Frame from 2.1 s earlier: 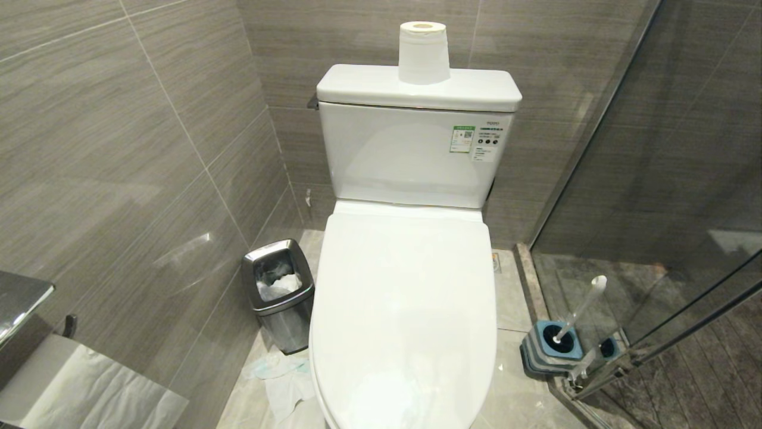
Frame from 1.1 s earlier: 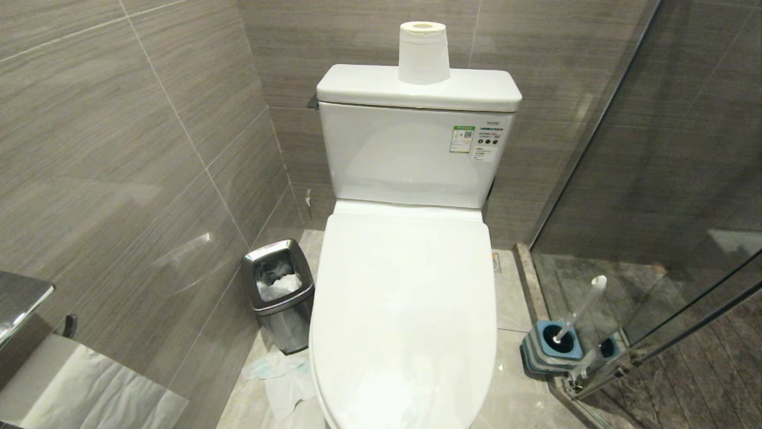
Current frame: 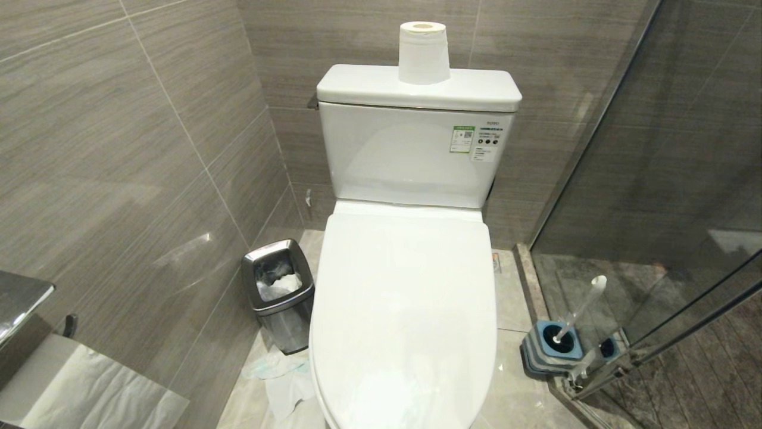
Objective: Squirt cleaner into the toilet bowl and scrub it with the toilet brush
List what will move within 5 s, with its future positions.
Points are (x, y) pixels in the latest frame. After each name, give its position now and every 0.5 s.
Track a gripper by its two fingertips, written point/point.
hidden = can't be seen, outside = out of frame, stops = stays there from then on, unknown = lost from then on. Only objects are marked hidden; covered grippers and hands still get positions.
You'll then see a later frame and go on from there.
robot's left gripper: outside (42, 348)/(45, 349) (168, 342)/(169, 343) (218, 342)/(220, 343) (239, 357)/(240, 358) (263, 364)/(264, 364) (264, 340)/(265, 340) (260, 331)/(261, 330) (259, 339)/(260, 339) (272, 361)/(273, 360) (279, 359)/(280, 359)

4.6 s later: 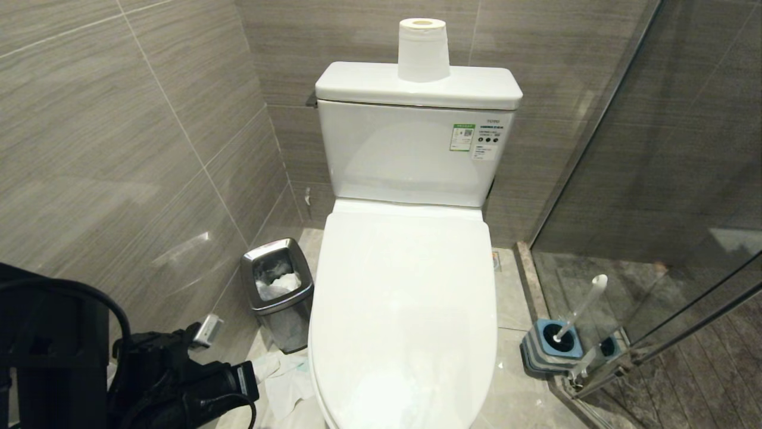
robot's left gripper: (274, 364)/(275, 364) (279, 361)/(280, 361) (283, 362)/(283, 361) (296, 366)/(297, 365) (298, 356)/(298, 356) (297, 380)/(298, 379) (304, 376)/(304, 376) (305, 382)/(306, 382) (310, 382)/(310, 382) (314, 386)/(315, 386) (312, 391)/(313, 391)

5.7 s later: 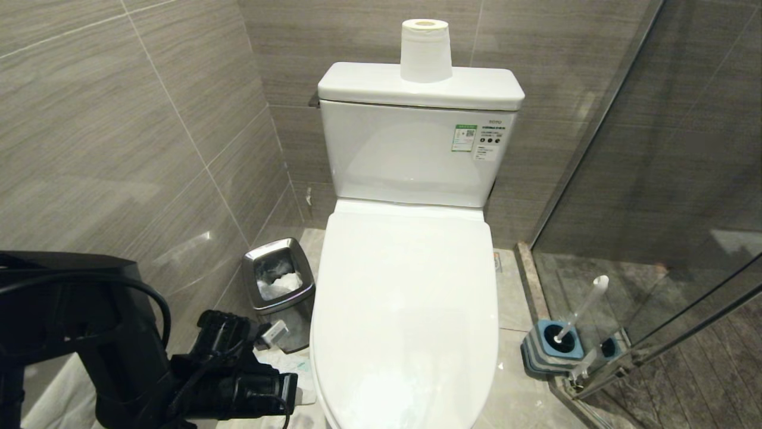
robot's left gripper: (323, 389)/(324, 388) (321, 377)/(322, 377) (312, 390)/(313, 390) (311, 390)/(311, 390) (313, 386)/(314, 386) (315, 386)/(315, 386) (317, 384)/(317, 384) (325, 383)/(326, 383) (329, 362)/(330, 361) (324, 337)/(324, 336) (320, 343)/(321, 342)

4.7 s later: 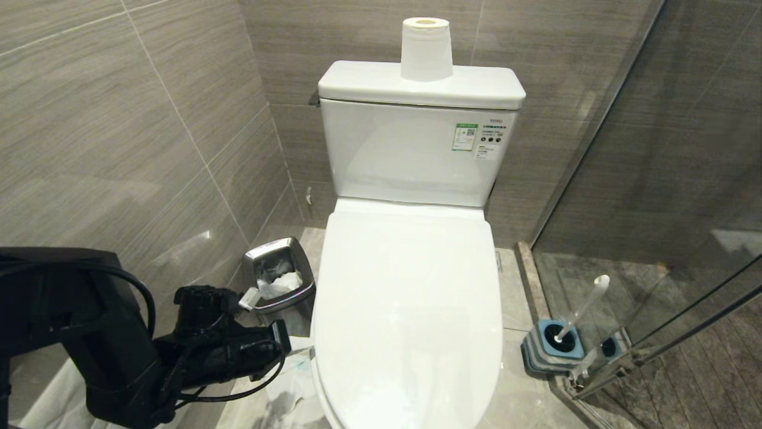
robot's left gripper: (322, 337)/(323, 336) (318, 352)/(319, 352) (302, 375)/(303, 375) (292, 376)/(293, 376) (292, 372)/(296, 371) (289, 374)/(309, 362) (296, 371)/(314, 339) (299, 374)/(320, 347) (304, 383)/(324, 360) (306, 384)/(327, 367) (307, 384)/(328, 366)

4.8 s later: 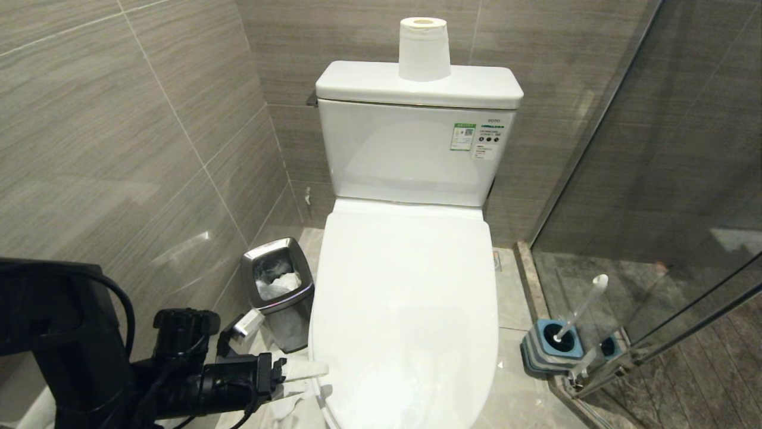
robot's left gripper: (307, 383)/(328, 366) (312, 384)/(334, 367) (315, 382)/(337, 369) (311, 392)/(336, 387) (305, 385)/(329, 377) (309, 379)/(333, 368) (313, 379)/(337, 370) (314, 376)/(337, 366) (315, 374)/(337, 363) (316, 376)/(338, 366) (319, 375)/(344, 373)

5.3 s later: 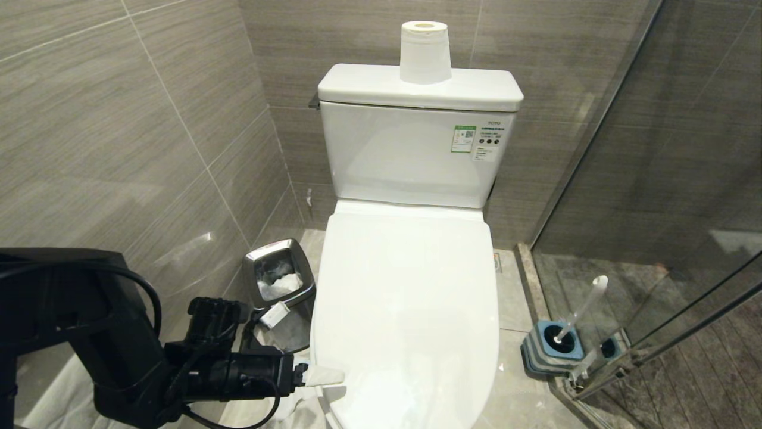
white toilet lid and seat: (405, 321) (405, 321) (405, 321) (407, 319) (408, 317) (408, 315) (410, 310) (412, 290) (415, 259) (417, 239) (418, 227)
robot's left gripper: (322, 377)/(348, 376) (328, 382)/(353, 380) (333, 391)/(355, 383) (338, 372)/(357, 356) (339, 345)/(352, 322) (333, 316)/(338, 286) (341, 313)/(347, 284) (345, 286)/(344, 244) (347, 259)/(343, 216) (352, 236)/(348, 191) (358, 234)/(355, 188)

